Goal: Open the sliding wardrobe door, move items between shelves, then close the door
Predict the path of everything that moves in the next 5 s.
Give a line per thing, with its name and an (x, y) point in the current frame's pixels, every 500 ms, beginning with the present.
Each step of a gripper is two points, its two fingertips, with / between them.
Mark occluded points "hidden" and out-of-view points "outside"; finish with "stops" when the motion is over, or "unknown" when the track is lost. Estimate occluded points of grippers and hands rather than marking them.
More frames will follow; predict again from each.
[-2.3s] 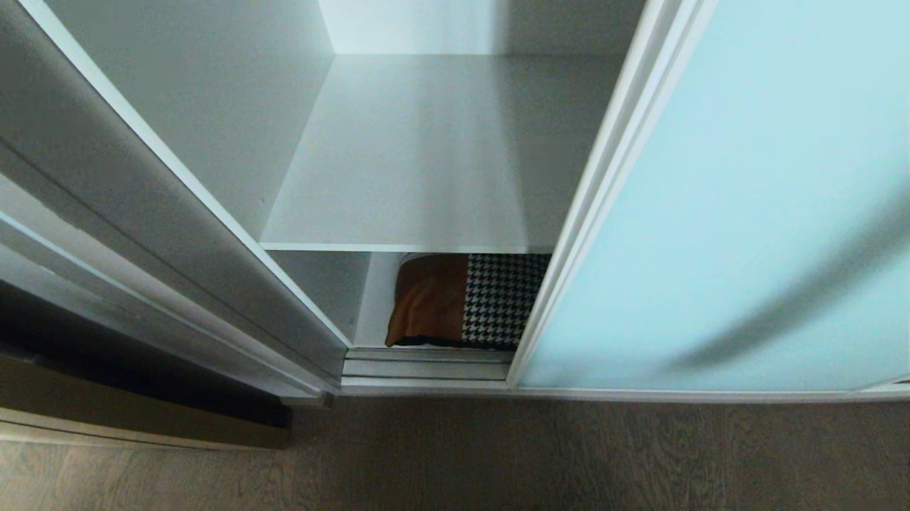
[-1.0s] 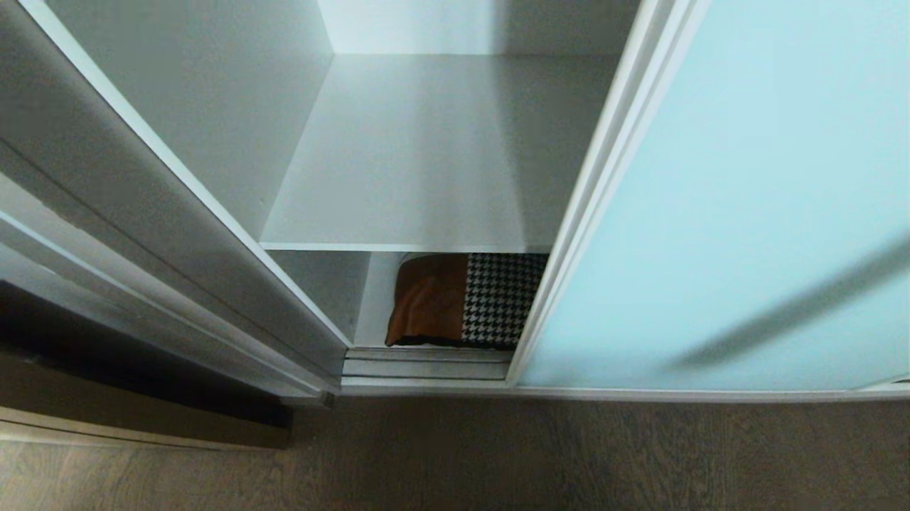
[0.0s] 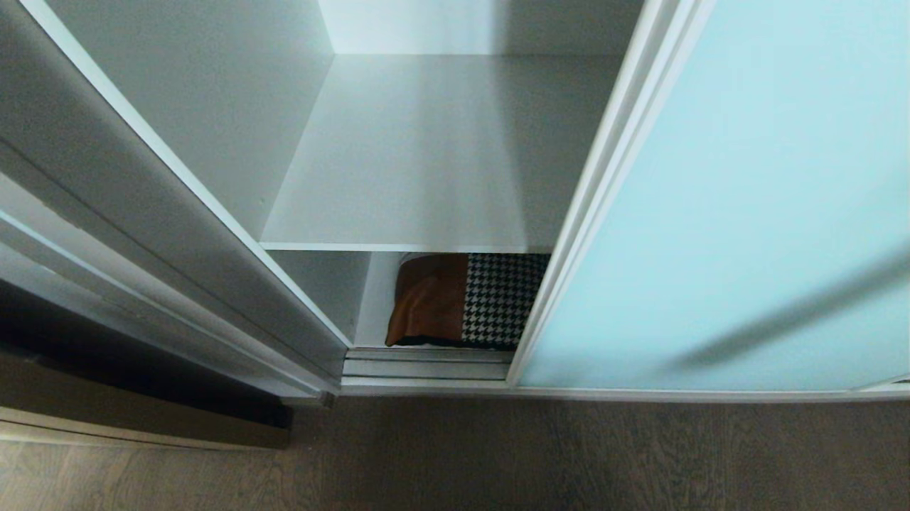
light blue sliding wardrobe door: (751, 209) (751, 209) (751, 209) (751, 209) (751, 209) (749, 207) (730, 185) (723, 176) stops

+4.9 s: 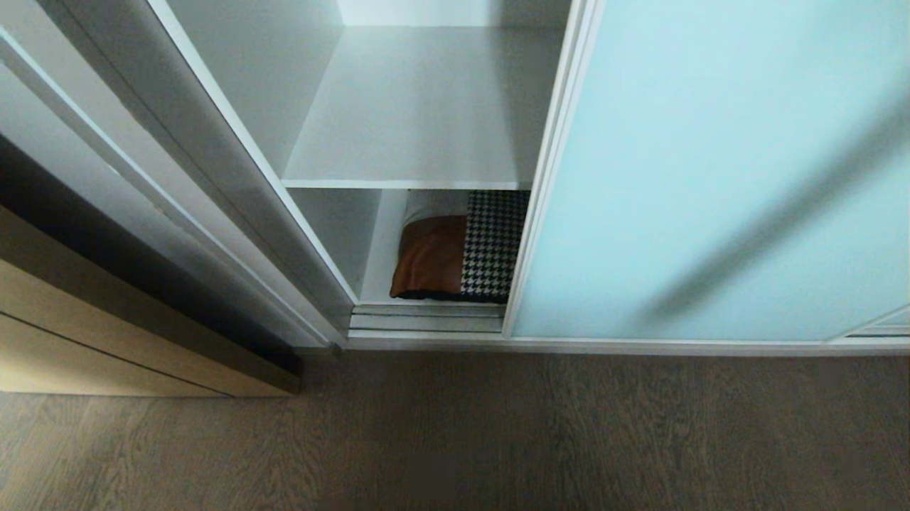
light blue sliding wardrobe door: (719, 172) (719, 172) (719, 172) (717, 171) (707, 169) (690, 166) (651, 159) (595, 149) (543, 143) (510, 139) (530, 142)
robot's right gripper: outside outside outside outside outside outside (365, 42)/(367, 42) (424, 16)/(427, 16) outside outside outside

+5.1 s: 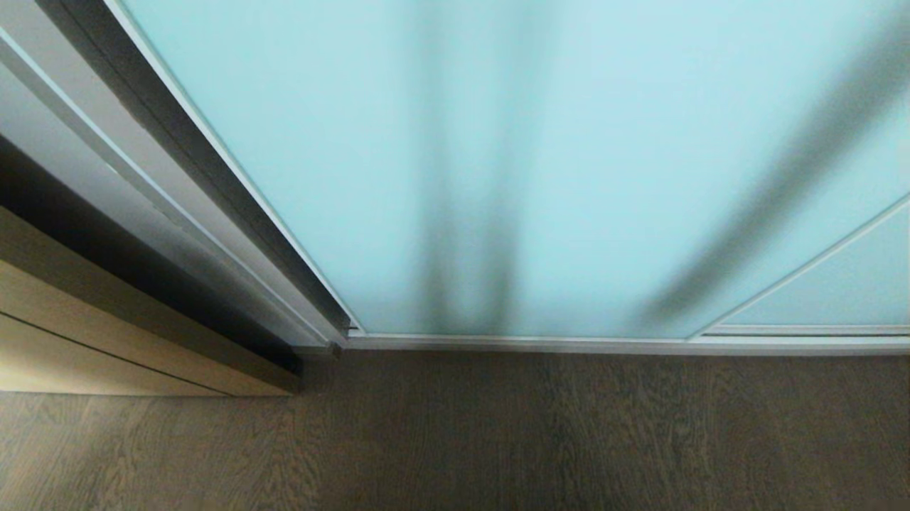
light blue sliding wardrobe door: (533, 142) (543, 143) (545, 143) (545, 143) (545, 143) (545, 143) (545, 143) (545, 143) (534, 142) (519, 140) (513, 139)

